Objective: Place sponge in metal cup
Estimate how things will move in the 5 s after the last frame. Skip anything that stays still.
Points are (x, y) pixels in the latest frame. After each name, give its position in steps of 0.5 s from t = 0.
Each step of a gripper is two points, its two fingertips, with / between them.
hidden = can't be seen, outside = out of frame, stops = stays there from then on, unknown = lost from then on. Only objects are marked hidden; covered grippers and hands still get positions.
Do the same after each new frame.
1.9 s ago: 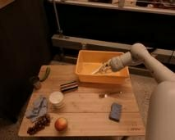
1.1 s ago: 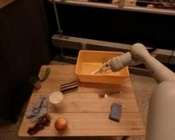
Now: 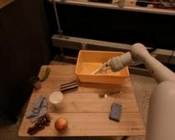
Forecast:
robot's right gripper: (99, 72)/(100, 73) (99, 72)/(100, 74) (104, 72)/(106, 73) (116, 81)/(118, 82) (128, 85)/(130, 86) (127, 85)/(129, 86) (127, 89)/(128, 90) (122, 93)/(127, 94) (113, 96)/(129, 97) (113, 98)/(130, 99) (113, 102)/(130, 104)

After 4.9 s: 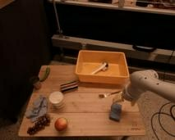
blue-gray sponge: (116, 112) (116, 112) (116, 112) (115, 112) (115, 112) (112, 106) (110, 100) (109, 96) (110, 96) (101, 97) (77, 106)
robot's right gripper: (113, 101)/(130, 103) (112, 106)/(128, 109) (110, 109)/(126, 113) (109, 110)/(121, 112) (113, 111)/(115, 112) (113, 109)/(114, 110) (112, 98)/(113, 98) (111, 96)/(112, 96) (111, 96)/(112, 96) (104, 97)/(105, 97) (80, 104)/(82, 104)

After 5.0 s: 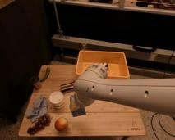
blue-gray sponge: (77, 106) (77, 106) (70, 100) (61, 94) (54, 89) (53, 87) (52, 86) (46, 78) (42, 77) (38, 76) (36, 76)
robot's right gripper: (80, 104)/(82, 104) (79, 105)/(80, 104) (74, 100)/(75, 99) (61, 91)/(62, 90) (54, 87)/(56, 87) (53, 87)/(54, 86) (53, 86)/(54, 86) (48, 77)/(49, 77) (43, 75)/(44, 75) (39, 76)/(40, 76) (38, 77)/(39, 76)

